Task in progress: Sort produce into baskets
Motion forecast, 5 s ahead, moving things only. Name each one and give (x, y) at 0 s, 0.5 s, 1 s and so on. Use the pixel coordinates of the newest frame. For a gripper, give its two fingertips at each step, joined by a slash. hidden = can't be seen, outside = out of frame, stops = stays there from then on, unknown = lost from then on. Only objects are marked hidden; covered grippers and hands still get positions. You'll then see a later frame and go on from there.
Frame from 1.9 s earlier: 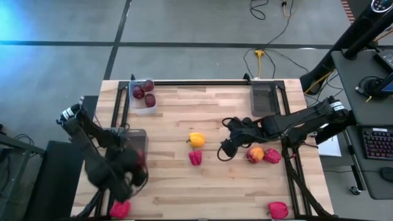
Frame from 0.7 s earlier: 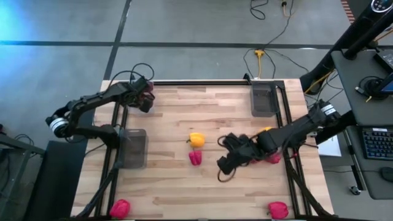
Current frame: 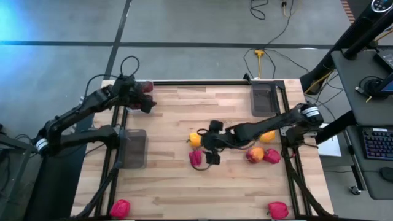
yellow bell pepper: (196, 140) (196, 140) (192, 142) (188, 143) (186, 143) hidden hidden hidden hidden (268, 91) (263, 91)
robot's left gripper: (147, 99)/(156, 104) (157, 96)/(164, 102) (157, 100)/(164, 105) (159, 98)/(165, 105) (160, 96)/(165, 105) (156, 86)/(161, 98) (159, 75)/(164, 89) (154, 78)/(158, 91) (146, 87)/(149, 100) (143, 86)/(148, 99) (141, 94)/(146, 106)
robot's right gripper: (203, 150)/(204, 134) (199, 145)/(198, 131) (195, 149)/(194, 135) (191, 148)/(188, 135) (189, 148)/(185, 135) (186, 144)/(184, 133) (203, 120)/(206, 109) (236, 92)/(246, 88) (254, 83)/(265, 82) (263, 92)/(273, 91) (258, 94)/(268, 93)

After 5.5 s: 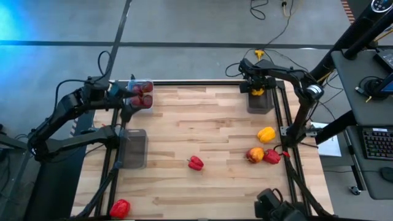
yellow bell pepper: (266, 134) (266, 134) (266, 134) (266, 134) (266, 134) (266, 134) (266, 134) (267, 134) (270, 134) (268, 122) (262, 104)
robot's left gripper: (139, 95)/(145, 106) (136, 91)/(143, 102) (138, 85)/(145, 97) (149, 98)/(149, 113) (157, 109)/(153, 123) (163, 115)/(160, 130) (162, 115)/(159, 129) (157, 106)/(157, 122) (160, 100)/(161, 117) (157, 89)/(162, 104) (157, 90)/(163, 105)
robot's right gripper: (252, 90)/(262, 89) (250, 87)/(262, 85) (247, 86)/(260, 84) (232, 98)/(246, 95) (231, 122)/(243, 114) (252, 137)/(263, 127) (260, 143)/(273, 137) (262, 142)/(261, 128) (269, 141)/(262, 128) (271, 137)/(266, 128) (252, 111)/(253, 101)

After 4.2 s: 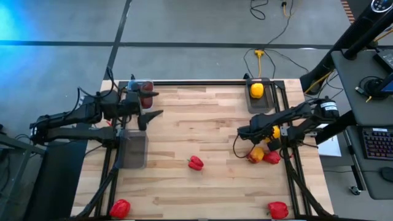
yellow bell pepper: (271, 133) (265, 115) (260, 99) (260, 95) (259, 98) hidden hidden (264, 100) stops
robot's left gripper: (160, 95)/(163, 111) (154, 89)/(160, 103) (159, 91)/(165, 105) (165, 90)/(171, 104) (160, 89)/(164, 103) (164, 96)/(163, 112) (169, 125)/(168, 144) (166, 152)/(167, 170) (168, 170)/(171, 188) (179, 166)/(185, 184) (180, 156)/(186, 174)
robot's right gripper: (273, 140)/(266, 128) (264, 134)/(260, 125) (254, 98)/(260, 90) (254, 95)/(262, 91) (250, 93)/(261, 88) (243, 98)/(255, 91) (236, 137)/(245, 124) (252, 159)/(258, 145) (266, 162)/(268, 147) (273, 162)/(278, 149) (271, 164)/(277, 153)

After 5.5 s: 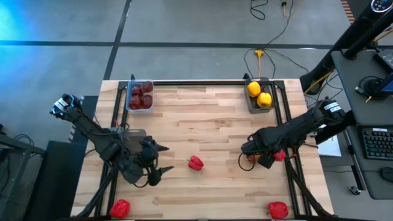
red bell pepper: (277, 154) (231, 145) (207, 144) (196, 145) (196, 145) (195, 144) (195, 144) (195, 143) (186, 140) (151, 135) (131, 140)
robot's left gripper: (169, 149)/(174, 166) (169, 144)/(172, 161) (168, 141)/(172, 158) (173, 144)/(175, 160) (181, 141)/(185, 155) (187, 134)/(192, 148) (195, 135)/(199, 148) (193, 138)/(197, 151) (192, 138)/(195, 146) (143, 129)/(147, 138) (130, 136)/(134, 145)
robot's right gripper: (274, 158)/(279, 149) (229, 146)/(235, 139) (202, 147)/(206, 139) (195, 149)/(198, 136) (207, 141)/(213, 126) (225, 129)/(234, 116) (230, 137)/(239, 124) (231, 137)/(240, 125) (230, 136)/(239, 123) (220, 132)/(230, 120) (219, 131)/(230, 120)

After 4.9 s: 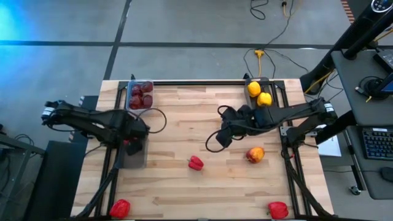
small red bell pepper: (195, 163) (195, 163) (195, 163) (195, 163) (195, 163) (195, 163) (195, 163) (195, 163) (195, 163) (193, 162) (185, 158)
robot's left gripper: (129, 133)/(133, 143) (137, 137)/(140, 147) (135, 132)/(137, 143) (131, 132)/(133, 145) (130, 129)/(133, 143) (153, 142)/(149, 159) (177, 149)/(173, 167) (192, 154)/(187, 170) (197, 156)/(193, 172) (197, 158)/(195, 170) (181, 149)/(178, 160)
robot's right gripper: (219, 131)/(230, 119) (219, 131)/(230, 120) (219, 132)/(229, 120) (219, 135)/(229, 122) (220, 137)/(229, 124) (217, 160)/(223, 144) (221, 171)/(229, 157) stops

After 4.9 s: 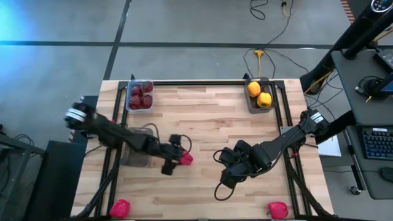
small red bell pepper: (185, 158) hidden (146, 139) (145, 138) (144, 137) (144, 136) hidden hidden (144, 134) stops
robot's left gripper: (187, 153)/(184, 163) (151, 133)/(148, 144) (141, 131)/(139, 142) (145, 131)/(142, 142) (144, 130)/(142, 142) (143, 129)/(141, 142) (143, 122)/(142, 137) (140, 136)/(143, 151) (134, 181)/(137, 197) (114, 203)/(122, 219) (112, 206)/(122, 220)
robot's right gripper: (223, 172)/(230, 157) (216, 158)/(222, 143) (215, 161)/(222, 146) (214, 160)/(222, 146) (214, 160)/(223, 147) (214, 162)/(223, 149) (215, 164)/(224, 151) (212, 167)/(221, 154) (210, 166)/(217, 150) (212, 174)/(217, 157) (212, 177)/(217, 160)

